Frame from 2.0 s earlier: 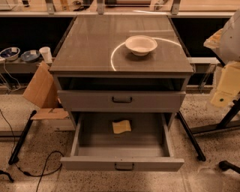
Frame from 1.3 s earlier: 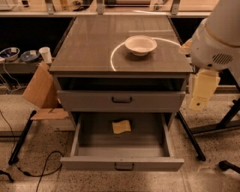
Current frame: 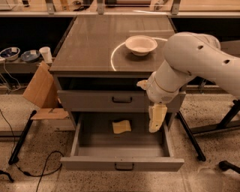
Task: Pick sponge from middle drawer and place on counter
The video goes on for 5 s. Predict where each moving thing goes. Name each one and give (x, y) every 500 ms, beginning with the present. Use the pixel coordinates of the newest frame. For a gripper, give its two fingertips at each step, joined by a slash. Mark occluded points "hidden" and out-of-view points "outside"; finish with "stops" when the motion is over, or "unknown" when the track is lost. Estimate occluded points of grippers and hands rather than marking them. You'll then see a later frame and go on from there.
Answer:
robot gripper with yellow fingers: (153, 131)/(138, 84) (146, 133)/(129, 86) (129, 138)/(109, 94) (123, 141)/(106, 101) (119, 145)/(105, 108) (115, 147)/(102, 111) (112, 148)/(99, 114) (112, 150)/(102, 117) (116, 151)/(107, 120) (116, 152)/(107, 120) (113, 150)/(106, 119)

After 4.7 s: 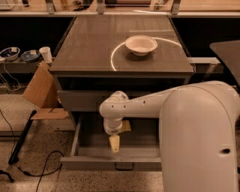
robot gripper with yellow fingers: (116, 152)/(107, 120) (112, 149)/(106, 119) (107, 148)/(102, 118) (103, 147)/(99, 117) (102, 147)/(99, 117) (103, 149)/(101, 120) (106, 151)/(104, 121) (108, 151)/(106, 121) (110, 151)/(108, 121) (113, 150)/(110, 121) (116, 149)/(112, 120)

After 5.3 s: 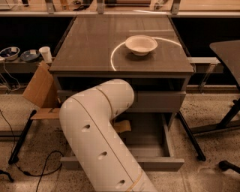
yellow sponge: (122, 127) (122, 127) (122, 127) (122, 127) (122, 127) (122, 127) (122, 127) (124, 127) (125, 127) (127, 127) hidden
robot gripper with yellow fingers: (118, 148)/(113, 119) (120, 147)/(114, 118) (121, 147)/(114, 118) (122, 146)/(113, 118) (123, 145)/(112, 117) (123, 144)/(112, 117) (124, 143)/(113, 117) (124, 138)/(117, 121) (124, 136)/(119, 122) (125, 135)/(121, 124) (127, 136)/(122, 125)

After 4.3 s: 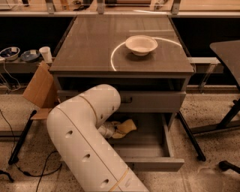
robot gripper with yellow fingers: (125, 135)/(120, 123) (126, 135)/(122, 125) (128, 136)/(123, 126) (130, 135)/(125, 127) (134, 133)/(127, 128) (135, 130)/(129, 127) (134, 129)/(128, 127) (131, 131)/(125, 130) (129, 131)/(123, 131) (130, 130)/(124, 131) (146, 129)/(140, 132)

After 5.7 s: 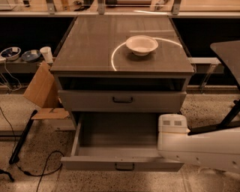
yellow sponge: hidden hidden (171, 135) (170, 134) (172, 134) (177, 131) (186, 121) (195, 109) (204, 93) (202, 80) (199, 74)
robot gripper with yellow fingers: (183, 131)/(178, 136) (180, 131)/(177, 137) (165, 132)/(167, 138) (164, 131)/(167, 137) (167, 133)/(170, 140) (172, 130)/(176, 138) (180, 119)/(186, 129) (190, 107)/(196, 119) (200, 91)/(207, 105) (199, 76)/(206, 94) (196, 70)/(203, 88)

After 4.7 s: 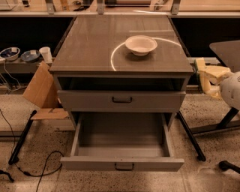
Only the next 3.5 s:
yellow sponge: (202, 75) (198, 73) (188, 68) (178, 62) (174, 57) (173, 52) (173, 46) (172, 45)
robot gripper with yellow fingers: (198, 72)/(205, 90) (194, 70)/(202, 88) (185, 64)/(192, 82) (174, 58)/(181, 76) (171, 53)/(178, 71) (170, 47)/(177, 66) (170, 41)/(176, 61) (170, 35)/(176, 59)

